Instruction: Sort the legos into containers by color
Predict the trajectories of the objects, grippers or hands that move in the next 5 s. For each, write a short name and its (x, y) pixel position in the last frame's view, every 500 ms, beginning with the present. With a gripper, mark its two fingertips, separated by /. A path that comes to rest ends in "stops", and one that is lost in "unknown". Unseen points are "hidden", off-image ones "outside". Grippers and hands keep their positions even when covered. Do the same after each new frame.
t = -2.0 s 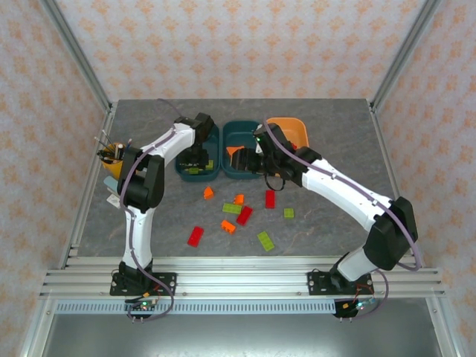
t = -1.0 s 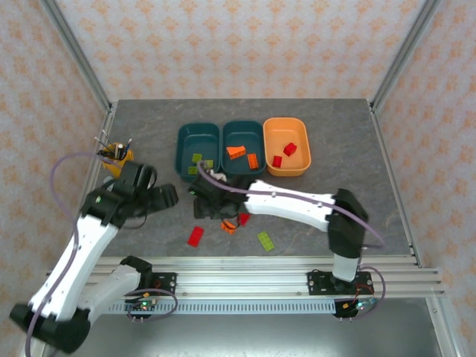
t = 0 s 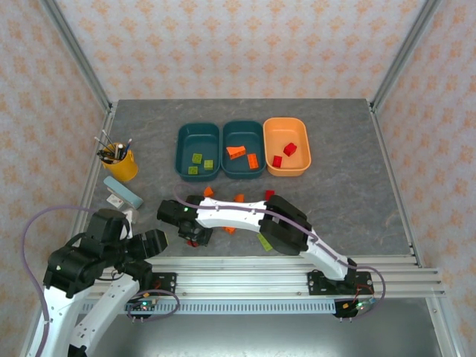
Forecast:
red rectangular lego brick: (196, 237) (197, 234) (245, 196) (293, 157) (293, 162) (293, 164) hidden hidden hidden hidden (295, 166)
small orange lego piece: (208, 193) (208, 193) (208, 193) (208, 193) (208, 193) (208, 193) (208, 193) (208, 193) (208, 193) hidden (232, 157)
robot's left gripper: (142, 247)/(164, 240) (145, 246)/(166, 239) (180, 208)/(200, 200) (232, 162)/(253, 156) (242, 155)/(263, 150) (222, 165)/(245, 161) (191, 200)/(215, 194) (197, 200)/(213, 191) (202, 199)/(211, 194) (209, 183)/(218, 179) (235, 157)/(243, 156)
robot's right gripper: (192, 235)/(203, 239) (198, 228)/(205, 230) (253, 156)/(260, 159) (294, 155)/(300, 158) (291, 165)/(297, 167) (282, 152)/(296, 157) (254, 192)/(271, 193) (251, 192)/(266, 193) (251, 192)/(266, 193) (254, 174)/(270, 176) (270, 145)/(284, 153)

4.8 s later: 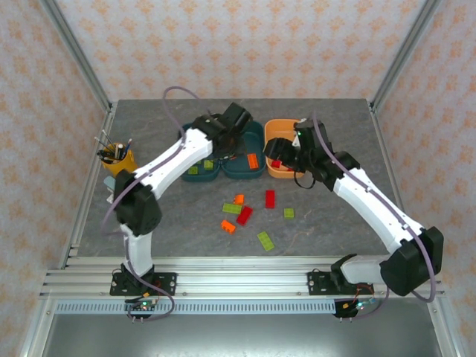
small orange lego piece: (231, 155) (233, 160) (235, 165) stops
red rectangular lego brick: (270, 199) (270, 199) (270, 199) (270, 199) hidden (270, 199) (270, 199) (270, 198) (283, 143) (279, 144) (278, 146)
robot's left gripper: (227, 154)/(236, 151) (233, 165)/(241, 165) (228, 164)/(244, 165) (204, 176)/(225, 172) (183, 211)/(203, 207) (188, 202)/(207, 197) (192, 198)/(212, 194) (194, 196)/(213, 191) (226, 155)/(246, 150) (241, 145)/(261, 140) (230, 161)/(250, 156)
robot's right gripper: (267, 149)/(281, 156) (271, 144)/(284, 152) (272, 149)/(286, 158) (272, 174)/(288, 176) (259, 201)/(274, 200) (262, 196)/(280, 198) (265, 199)/(279, 201) (267, 197)/(274, 198) (281, 139)/(288, 141) (276, 142)/(282, 144) (273, 141)/(285, 146)

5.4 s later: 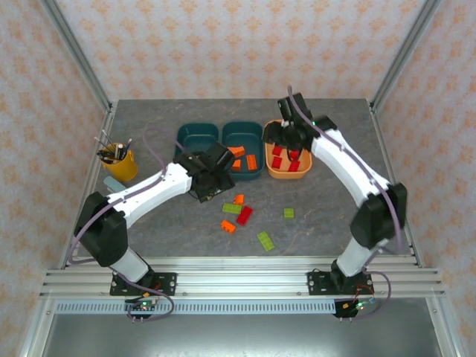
long green lego brick: (232, 208) (232, 208) (232, 208) (235, 206) (235, 205) (230, 205) (226, 190) (220, 197) (216, 208) stops
robot's left gripper: (210, 194)/(227, 185) (222, 210)/(230, 196) (227, 212)/(231, 198) (230, 212)/(233, 201) (229, 211)/(232, 202) (227, 207)/(229, 201) (216, 200)/(218, 195) (190, 165)/(192, 161) (202, 194)/(220, 185) (207, 209)/(224, 213) (214, 209)/(221, 212)
robot's right gripper: (268, 137)/(282, 141) (262, 186)/(276, 186) (263, 184)/(277, 184) (263, 184)/(277, 184) (264, 185)/(278, 184) (265, 186)/(279, 185) (265, 186)/(279, 186) (258, 177)/(272, 177) (259, 180)/(272, 181) (264, 188)/(277, 188) (266, 191)/(279, 191)

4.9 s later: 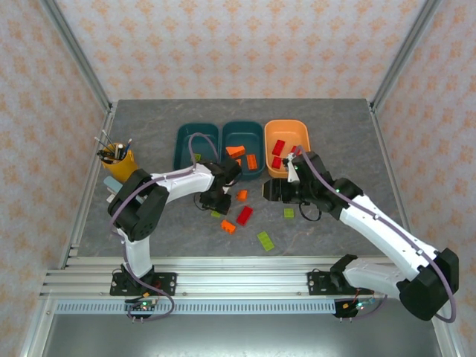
long green lego brick: (217, 208) (219, 195) (205, 153) (206, 147) (208, 150) (208, 151) (208, 151) (208, 151) (208, 151) (208, 151) hidden
small orange lego piece: (242, 196) (242, 196) (242, 196) (242, 196) (242, 196) hidden hidden hidden hidden hidden (248, 146)
robot's left gripper: (213, 209)/(222, 212) (213, 200)/(220, 202) (199, 151)/(207, 150) (202, 147)/(209, 147) (195, 146)/(213, 144) (194, 164)/(218, 161) (173, 198)/(197, 192) (171, 200)/(194, 193) (179, 188)/(203, 180) (200, 151)/(222, 140) (202, 155)/(224, 144)
robot's right gripper: (265, 190)/(279, 191) (266, 190)/(280, 191) (257, 178)/(270, 180) (241, 152)/(255, 157) (245, 156)/(259, 161) (239, 193)/(256, 194) (234, 194)/(251, 195) (240, 196)/(247, 197) (241, 168)/(247, 169) (247, 138)/(252, 139) (245, 141)/(255, 144)

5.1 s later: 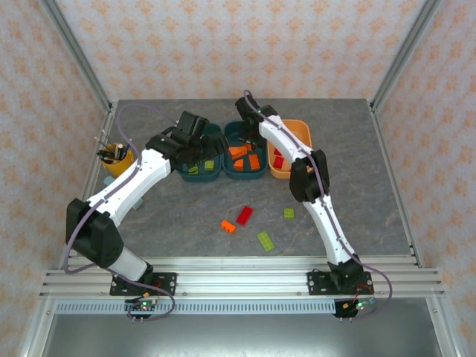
long green lego brick: (266, 240) (266, 240) (266, 240) (266, 240) (266, 240) (266, 240) (266, 240) (267, 237) (250, 210) (228, 178) (207, 148)
robot's left gripper: (201, 156)/(222, 145) (184, 178)/(208, 172) (213, 204)/(235, 207) (243, 226)/(264, 221) (251, 237)/(268, 228) (258, 245)/(274, 236) (259, 245)/(269, 240) (261, 241)/(270, 238) (265, 232)/(274, 229) (242, 192)/(251, 188) (198, 140)/(205, 137)
robot's right gripper: (244, 140)/(256, 143) (253, 140)/(268, 143) (279, 195)/(294, 196) (295, 204)/(310, 208) (299, 210)/(313, 216) (303, 221)/(317, 226) (309, 227)/(322, 232) (309, 228)/(322, 233) (309, 228)/(322, 233) (295, 210)/(308, 214) (255, 170)/(268, 174)

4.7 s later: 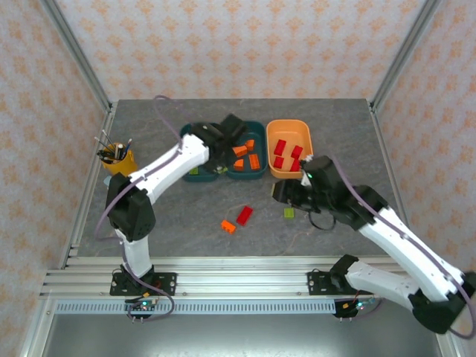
long green lego brick: (219, 165) (199, 137) (194, 149) hidden hidden (193, 148) (193, 148) hidden hidden hidden hidden
red rectangular lego brick: (244, 216) (244, 216) (244, 216) (244, 216) (244, 216) (244, 216) (245, 214) (263, 177) (281, 140) (285, 133) (284, 133)
robot's left gripper: (215, 167)/(223, 163) (194, 138)/(201, 136) (188, 146)/(198, 143) (188, 138)/(206, 135) (188, 173)/(214, 170) (178, 207)/(202, 201) (185, 207)/(209, 202) (222, 184)/(245, 179) (243, 153)/(265, 147) (248, 150)/(269, 146) (243, 158)/(264, 154)
robot's right gripper: (275, 191)/(288, 196) (250, 159)/(263, 164) (247, 154)/(259, 160) (248, 173)/(264, 178) (243, 202)/(262, 207) (240, 211)/(256, 216) (245, 210)/(251, 213) (279, 148)/(285, 152) (284, 128)/(288, 133) (286, 128)/(289, 134) (286, 123)/(290, 135)

